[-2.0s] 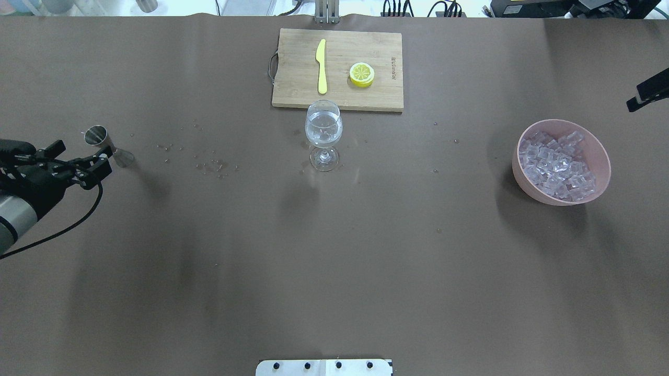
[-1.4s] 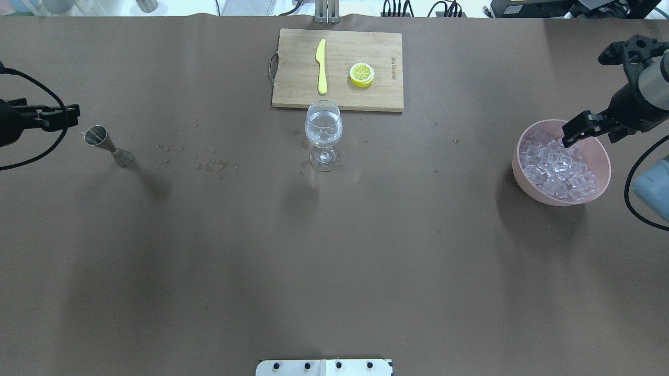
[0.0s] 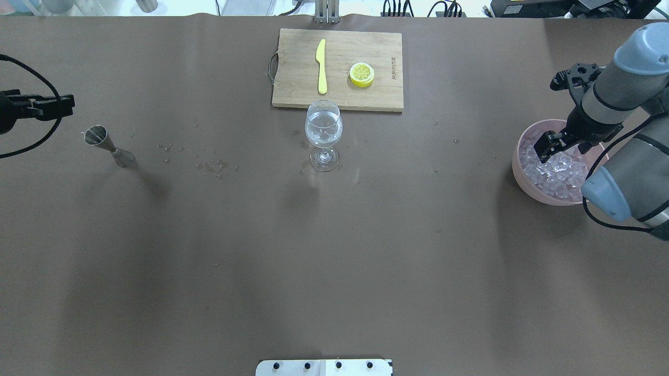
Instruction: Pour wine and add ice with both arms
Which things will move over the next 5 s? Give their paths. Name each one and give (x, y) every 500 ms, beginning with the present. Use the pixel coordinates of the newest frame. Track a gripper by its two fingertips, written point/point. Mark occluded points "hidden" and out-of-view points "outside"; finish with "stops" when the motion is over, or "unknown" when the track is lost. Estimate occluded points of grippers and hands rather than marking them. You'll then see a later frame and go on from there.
clear ice cube: (551, 167) (551, 167) (551, 167) (551, 167) (551, 167) (552, 151) (547, 116) (509, 97) (453, 90) (386, 91) (340, 82)
robot's left gripper: (21, 95)/(71, 100) (21, 93)/(71, 98) (21, 92)/(71, 98) (21, 92)/(70, 97) (20, 91)/(70, 97) (17, 85)/(67, 91) outside/(48, 68) outside/(35, 58) outside/(16, 60) outside outside
robot's right gripper: (540, 159)/(577, 151) (543, 160)/(576, 153) (545, 162)/(576, 156) (543, 166)/(569, 160) (546, 168)/(557, 165) (545, 147)/(556, 146) (532, 109)/(544, 107) (500, 89)/(512, 88) (434, 89)/(447, 90) (370, 92)/(381, 94) (319, 77)/(331, 81)

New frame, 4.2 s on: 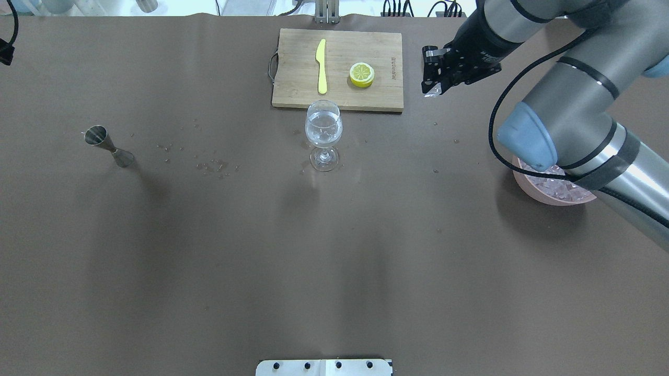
clear ice cube: (433, 92) (358, 89) (328, 80) (316, 97) (322, 98) (326, 104) (324, 125) stops
robot's left gripper: outside/(4, 67) outside outside outside outside outside outside outside outside outside outside
robot's right gripper: (406, 92)/(418, 93) (345, 84)/(357, 87) (308, 84)/(320, 87) (307, 96)/(319, 99) (317, 95)/(329, 99) (317, 94)/(331, 99) (310, 82)/(351, 96) (387, 66)/(430, 78) (504, 70)/(547, 70) (639, 80)/outside outside

